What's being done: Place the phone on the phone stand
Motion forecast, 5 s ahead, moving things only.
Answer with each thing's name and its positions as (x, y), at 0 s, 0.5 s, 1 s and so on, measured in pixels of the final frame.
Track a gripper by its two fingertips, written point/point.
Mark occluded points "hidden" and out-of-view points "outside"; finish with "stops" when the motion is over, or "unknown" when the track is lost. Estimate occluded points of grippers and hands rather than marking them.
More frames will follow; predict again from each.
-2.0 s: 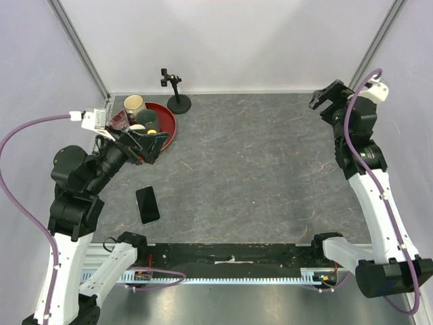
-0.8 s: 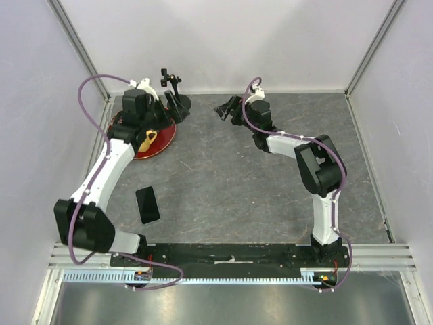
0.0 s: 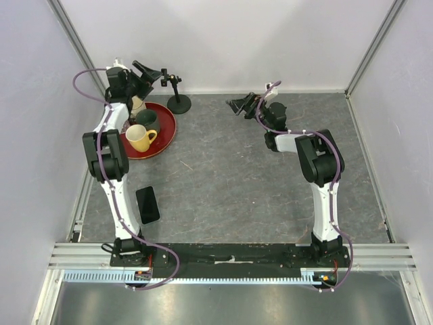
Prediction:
black phone stand: (176, 94) (176, 94) (181, 97) (219, 147) (223, 155) (225, 161) (227, 164) stops
robot's left gripper: (154, 87)/(161, 74) (164, 83)/(167, 72) (172, 82)/(173, 77) (210, 131)/(212, 126) (219, 152)/(222, 147) (207, 163)/(211, 153) (163, 181)/(172, 176) (162, 184)/(174, 179) (168, 185)/(179, 180) stops
robot's right gripper: (228, 102)/(239, 103) (233, 101)/(244, 102) (233, 100)/(243, 102) (238, 113)/(250, 116) (250, 134)/(265, 138) (257, 151)/(273, 156) (235, 167)/(256, 162) (217, 168)/(237, 163) (217, 166)/(232, 162) (216, 160)/(226, 157) (221, 165)/(221, 165)

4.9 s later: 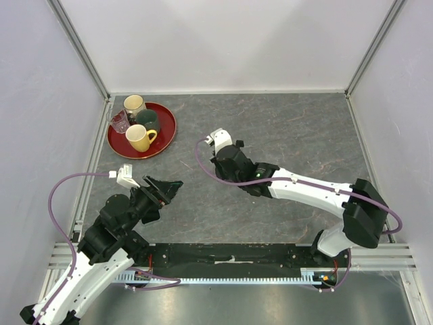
robot's left gripper: (171, 186)/(181, 181) (173, 187)/(183, 182) (180, 189)/(193, 183) (183, 189)/(196, 184) (184, 189)/(196, 184) (183, 189)/(195, 183) (171, 184)/(188, 176) (141, 187)/(160, 175) (135, 199)/(152, 185) (137, 203)/(151, 187) (144, 203)/(159, 188)
robot's right gripper: (221, 162)/(221, 162) (221, 165)/(225, 161) (236, 146)/(256, 141) (229, 158)/(240, 154) (227, 158)/(231, 155) (221, 155)/(221, 155) (204, 161)/(226, 156) (218, 174)/(237, 160) (223, 189)/(239, 172) (227, 193)/(241, 174) (229, 191)/(243, 171)

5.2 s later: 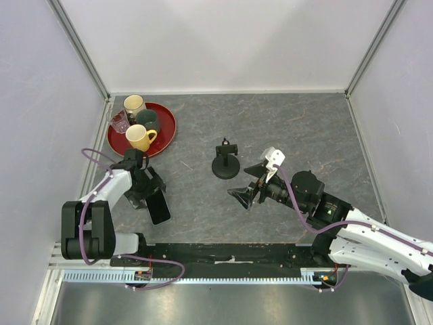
black phone: (158, 207) (159, 207) (159, 207) (160, 205) (166, 201) (177, 193) (181, 193) (194, 191) (216, 193) (221, 204) (218, 210)
robot's left gripper: (147, 206)/(164, 192) (147, 208)/(164, 196) (149, 207)/(164, 196) (149, 207)/(163, 195) (157, 194)/(169, 181) (169, 193)/(177, 179) (176, 196)/(180, 181) (180, 197)/(184, 182) (177, 180)/(186, 176) (190, 180)/(199, 189) (207, 197)/(210, 208)
robot's right gripper: (228, 189)/(243, 170) (227, 188)/(243, 169) (229, 186)/(245, 168) (227, 188)/(244, 173) (212, 197)/(229, 184) (186, 208)/(201, 194) (185, 197)/(191, 193) (188, 196)/(189, 195) (230, 181)/(231, 180) (225, 208)/(226, 207) (221, 212)/(221, 210)

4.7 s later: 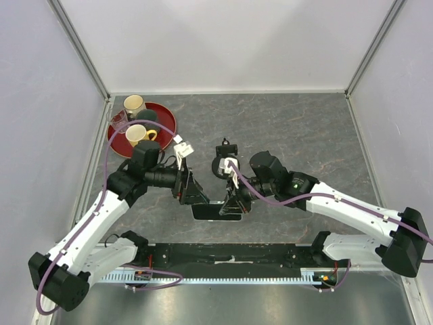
black phone: (216, 211) (219, 209) (216, 201) (213, 187) (209, 179) (207, 175) (208, 183) (213, 198) (215, 203) (214, 201) (210, 202)
robot's left gripper: (203, 190)/(209, 200) (210, 204)/(211, 214) (209, 207)/(209, 207) (209, 192)/(209, 192) (207, 183)/(207, 184) (205, 179)/(205, 181) (200, 177)/(206, 185) (213, 182)/(215, 191) (203, 180)/(205, 194) (217, 184)/(219, 188) (217, 186)/(218, 186)
robot's right gripper: (220, 211)/(220, 210) (222, 209)/(222, 208) (217, 206)/(216, 196) (216, 197)/(219, 182) (213, 180)/(213, 175) (209, 170)/(209, 169) (212, 177)/(212, 175) (216, 195)/(216, 193) (218, 199)/(218, 197) (217, 197)/(216, 195) (213, 196)/(213, 194)

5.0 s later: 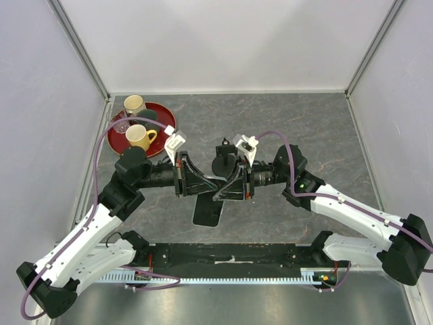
black phone: (210, 202) (205, 196) (206, 193) (209, 200) (206, 198) (190, 181) (194, 167) (197, 159) (212, 157) (229, 155) (228, 141)
robot's left gripper: (217, 186)/(217, 186) (208, 179)/(208, 179) (208, 172)/(209, 177) (212, 186)/(213, 189) (214, 186)/(214, 187) (188, 165)/(188, 165) (192, 151)/(193, 151) (194, 146)/(195, 146) (211, 143)/(211, 143) (232, 143)/(232, 144) (232, 132)/(232, 132)
robot's right gripper: (213, 196)/(213, 194) (206, 213)/(202, 198) (199, 206)/(198, 204) (205, 213)/(205, 212) (206, 214)/(206, 212) (225, 174)/(243, 164) (238, 158)/(250, 153) (236, 152)/(240, 150) (238, 147)/(238, 147) (228, 152)/(239, 145) (246, 148)/(256, 145)

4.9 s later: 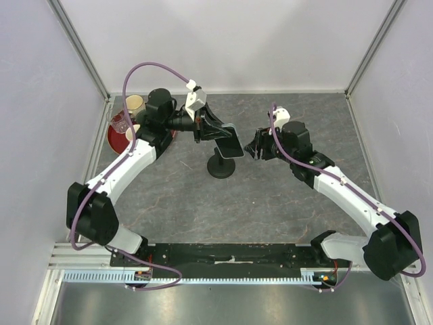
black phone: (228, 142) (226, 138) (219, 132) (218, 134) (217, 136) (217, 138) (219, 141) (225, 141) (227, 141) (224, 144) (224, 143)
robot's left gripper: (232, 133)/(232, 133) (230, 130)/(230, 131) (221, 123)/(221, 123) (217, 126)/(217, 126) (217, 127)/(217, 128) (217, 129)/(217, 130) (219, 132)/(219, 133) (227, 132)/(227, 132) (232, 134)/(232, 134) (227, 134)/(227, 135) (227, 131)/(227, 131)
robot's right gripper: (246, 148)/(257, 144) (243, 148)/(251, 145) (233, 154)/(240, 149) (233, 149)/(239, 144) (232, 149)/(237, 145) (231, 146)/(236, 143) (233, 141)/(233, 141) (230, 139)/(230, 139) (228, 140)/(228, 140) (229, 139)/(229, 139) (233, 140)/(233, 140)

